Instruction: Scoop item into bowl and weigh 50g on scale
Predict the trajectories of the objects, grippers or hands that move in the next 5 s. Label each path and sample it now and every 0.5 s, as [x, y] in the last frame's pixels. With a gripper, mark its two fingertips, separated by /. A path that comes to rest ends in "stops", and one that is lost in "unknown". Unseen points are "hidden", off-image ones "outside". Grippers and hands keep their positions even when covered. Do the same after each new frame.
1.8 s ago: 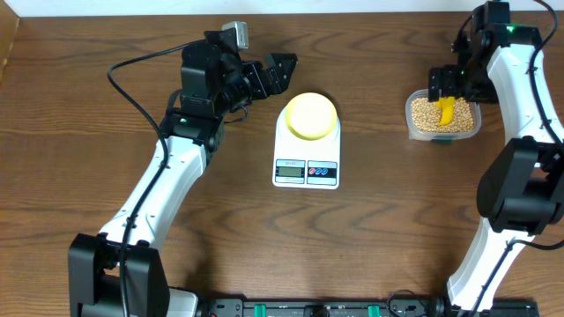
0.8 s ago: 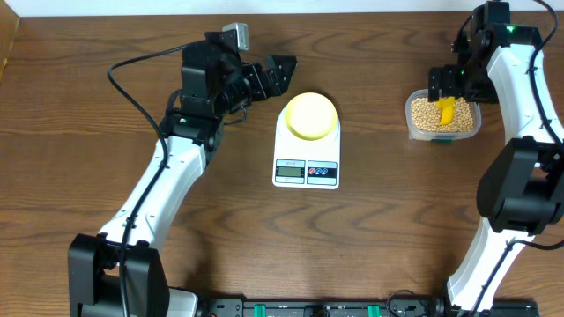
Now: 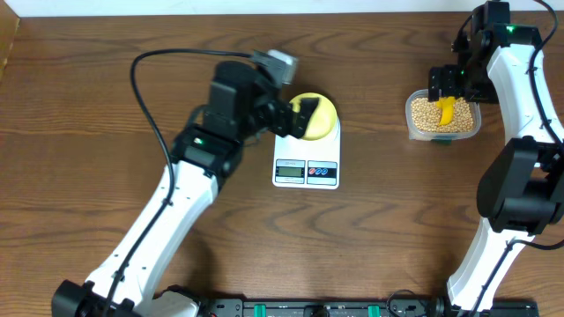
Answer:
robot's left gripper: [281, 77]/[319, 98] [306, 95]/[342, 122] [277, 143]/[315, 161] [266, 160]/[302, 177] [263, 159]/[296, 179] [270, 145]/[300, 169] [281, 137]/[307, 166] [290, 143]/[313, 175] stops

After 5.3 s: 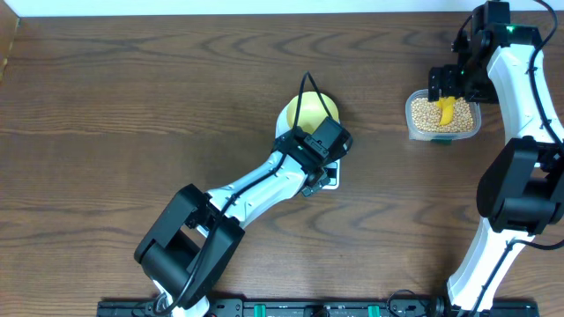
robot's left gripper: [294, 142]/[313, 176] [298, 135]/[314, 170] [296, 134]/[312, 169] [294, 130]/[311, 163] [272, 121]/[303, 149] [231, 142]/[270, 150] [235, 150]/[273, 151] [221, 153]/[258, 149] [222, 153]/[259, 148] [219, 170]/[256, 168] [212, 120]/[251, 132]

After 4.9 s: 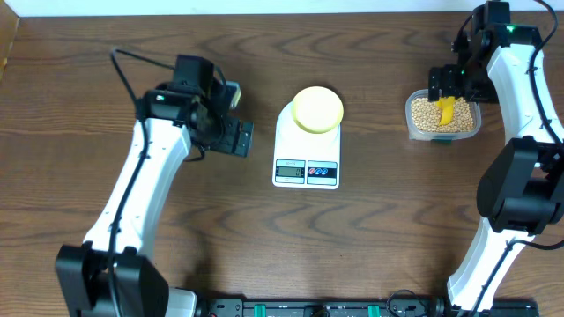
robot's left gripper: [212, 130]/[250, 139] [239, 127]/[273, 144] [271, 154]/[299, 178] [270, 168]/[294, 197] [278, 175]/[288, 209] [280, 165]/[290, 200] [278, 164]/[288, 200] [275, 167]/[286, 202] [263, 148]/[281, 183] [272, 165]/[288, 198] [271, 163]/[287, 197]

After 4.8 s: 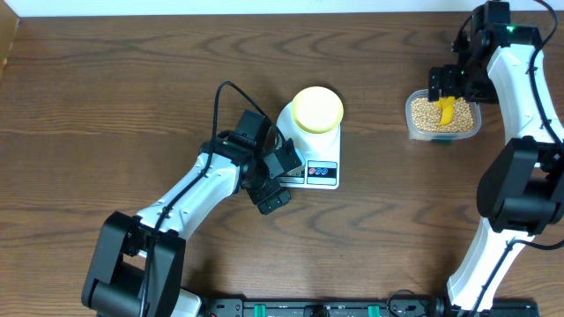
robot's left gripper: [270, 167]/[287, 200] [267, 162]/[284, 195] [265, 161]/[282, 194] [265, 161]/[282, 194] [269, 144]/[287, 178] stops
robot's right gripper: [431, 97]/[474, 99] [431, 97]/[474, 99] [431, 97]/[474, 99] [431, 97]/[474, 99] [431, 97]/[474, 99] [431, 97]/[474, 99] [430, 88]/[473, 91] [430, 89]/[472, 93] [450, 83]/[460, 85] [446, 95]/[449, 95] [451, 96]/[451, 96]

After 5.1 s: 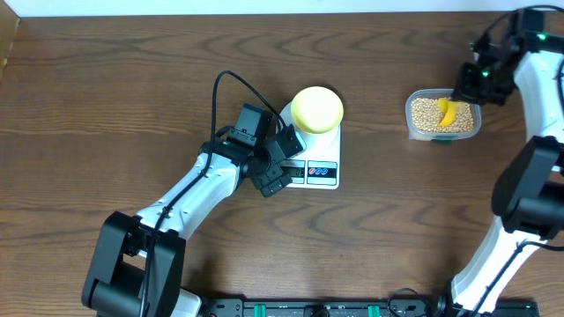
yellow scoop: [448, 110] [444, 112] [446, 112] [452, 109] [454, 99] [451, 88] [445, 81] [415, 73] [362, 65] [328, 77] [315, 88]
robot's right gripper: [455, 97]/[455, 97] [446, 101]/[446, 101] [450, 102]/[450, 102] [467, 102]/[467, 102] [473, 90]/[473, 90] [473, 80]/[473, 80] [473, 75]/[473, 75] [433, 62]/[433, 62] [377, 54]/[377, 54] [340, 62]/[340, 62] [326, 77]/[326, 77]

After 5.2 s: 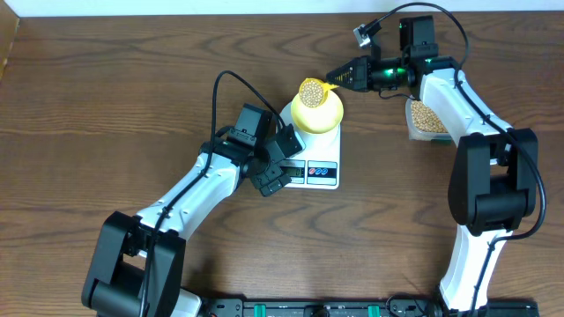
yellow scoop: [315, 92] [318, 91] [309, 101] [305, 107] [312, 101] [320, 95] [315, 105] [312, 109] [311, 104] [310, 91] [313, 85]
robot's right gripper: [328, 78]/[328, 78] [329, 77]/[329, 77] [327, 86]/[327, 86] [311, 94]/[311, 94] [321, 86]/[321, 86] [321, 81]/[321, 81] [317, 93]/[317, 93] [311, 101]/[311, 101] [310, 93]/[310, 93] [311, 84]/[311, 84] [313, 79]/[313, 79]

